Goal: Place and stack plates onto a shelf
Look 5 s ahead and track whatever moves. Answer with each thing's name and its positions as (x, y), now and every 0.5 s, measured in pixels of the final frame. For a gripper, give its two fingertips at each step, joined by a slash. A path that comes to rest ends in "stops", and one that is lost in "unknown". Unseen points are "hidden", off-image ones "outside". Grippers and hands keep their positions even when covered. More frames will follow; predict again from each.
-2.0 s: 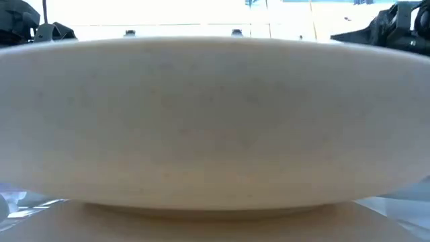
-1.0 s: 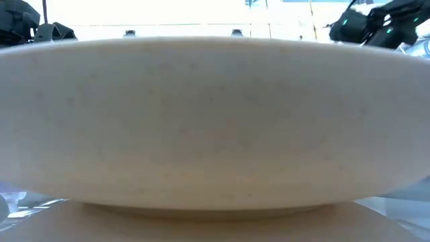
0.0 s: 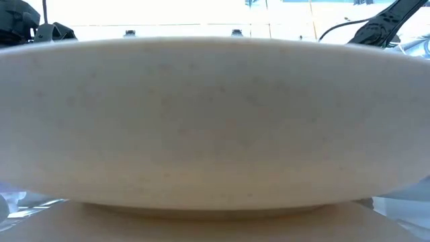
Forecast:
left gripper: (93, 62)/(93, 67) (93, 62)/(93, 67) (93, 62)/(93, 67) (93, 62)/(93, 67) (93, 62)/(93, 67) (93, 62)/(93, 67) (93, 63)/(93, 68) (95, 66)/(94, 72) (99, 70)/(95, 79) (103, 74)/(97, 85) (94, 108)/(81, 116)
right gripper: (356, 196)/(368, 202) (355, 128)/(360, 130) (282, 66)/(286, 69) (264, 71)/(268, 74) (259, 72)/(263, 74) (253, 42)/(259, 50) (274, 28)/(275, 37) (290, 28)/(289, 37) (296, 33)/(297, 42) (303, 37)/(305, 47) (306, 39)/(308, 49)

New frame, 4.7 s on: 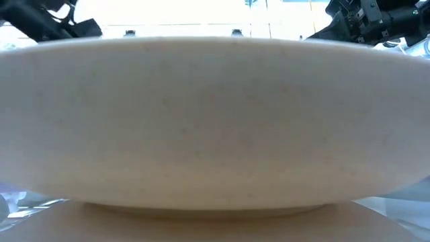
left gripper: (104, 75)/(97, 87) (85, 138)/(72, 147) (81, 163)/(73, 172) (128, 118)/(124, 121) (205, 77)/(202, 79) (227, 76)/(224, 78) (236, 67)/(230, 69) (221, 40)/(212, 44) (204, 15)/(198, 22) (193, 5)/(187, 12) (190, 5)/(185, 12)
right gripper: (306, 39)/(308, 49) (306, 39)/(308, 49) (306, 39)/(308, 49) (305, 39)/(307, 49) (302, 38)/(304, 48) (317, 19)/(314, 30) (325, 10)/(320, 21) (323, 21)/(317, 31) (325, 51)/(321, 60) (338, 99)/(344, 108) (350, 152)/(362, 161)

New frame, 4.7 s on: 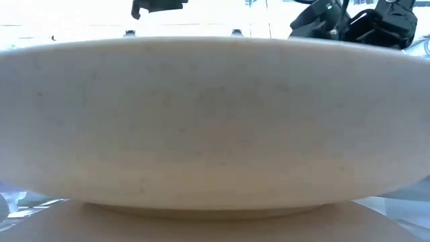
left gripper: (188, 1)/(183, 7) (192, 8)/(186, 15) (194, 10)/(188, 17) (195, 8)/(190, 16) (193, 4)/(188, 11) (191, 0)/(186, 7) (191, 2)/(186, 8) (191, 5)/(186, 13) (185, 30)/(177, 38) (128, 79)/(114, 84) (83, 143)/(66, 147)
right gripper: (343, 118)/(353, 128) (355, 176)/(369, 183) (351, 174)/(364, 179) (338, 131)/(345, 136) (298, 69)/(301, 72) (258, 38)/(259, 42) (257, 63)/(260, 67) (275, 67)/(280, 72) (269, 42)/(273, 51) (275, 37)/(279, 46) (286, 38)/(290, 48)

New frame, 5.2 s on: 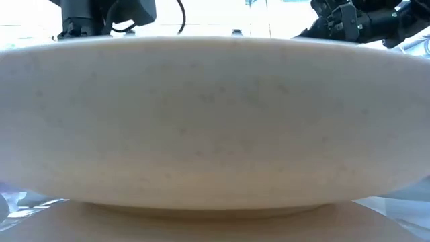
purple plate: (11, 183) (11, 183) hidden (217, 26) hidden hidden hidden hidden hidden hidden hidden
left gripper: (71, 171)/(54, 176) (62, 194)/(55, 198) (141, 74)/(136, 76) (223, 17)/(220, 19) (231, 19)/(227, 22) (239, 22)/(234, 26) (246, 23)/(240, 29) (249, 20)/(242, 27) (236, 17)/(229, 27) (223, 15)/(216, 26) (223, 14)/(217, 25)
right gripper: (291, 38)/(295, 48) (291, 38)/(295, 48) (297, 40)/(300, 49) (300, 37)/(302, 46) (305, 39)/(308, 48) (311, 40)/(314, 49) (314, 41)/(317, 49) (307, 38)/(309, 44) (302, 32)/(302, 39) (298, 26)/(295, 34) (310, 38)/(311, 46)

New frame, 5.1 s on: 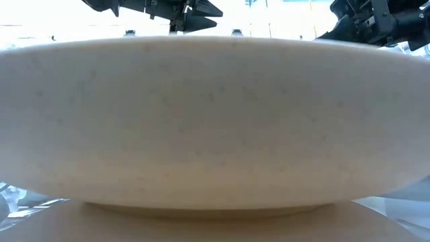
pink plate: hidden hidden hidden hidden hidden hidden hidden hidden (396, 35) (232, 7) (188, 46)
left gripper: (223, 14)/(217, 25) (222, 1)/(217, 11) (216, 3)/(215, 10) (211, 5)/(208, 16) (208, 5)/(206, 13) (201, 3)/(201, 6) (198, 3)/(198, 6) (194, 4)/(194, 7) (180, 0)/(177, 1) outside outside
right gripper: (312, 41)/(314, 48) (321, 44)/(327, 54) (348, 106)/(361, 114) (366, 153)/(388, 161) (377, 191)/(411, 201) (377, 205)/(416, 218) (377, 205)/(416, 218) (376, 204)/(415, 217) (376, 27)/(382, 32) (242, 3)/(243, 6) (214, 59)/(216, 63)

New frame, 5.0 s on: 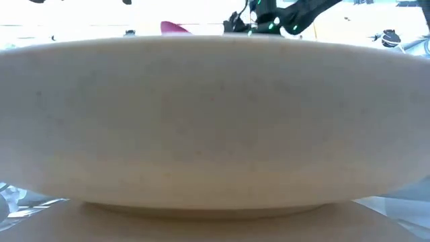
left gripper: outside outside outside outside outside (190, 0)/(188, 10) (191, 0)/(189, 11) (182, 10)/(180, 21) (167, 26)/(164, 36) (74, 114)/(57, 118) (37, 206)/(10, 218)
right gripper: (214, 59)/(216, 63) (225, 91)/(228, 94) (227, 96)/(230, 100) (224, 70)/(229, 79) (232, 28)/(234, 35) (257, 11)/(257, 16) (267, 7)/(267, 12) (275, 10)/(274, 16) (285, 14)/(283, 22) (301, 9)/(299, 17) (302, 19)/(299, 26)

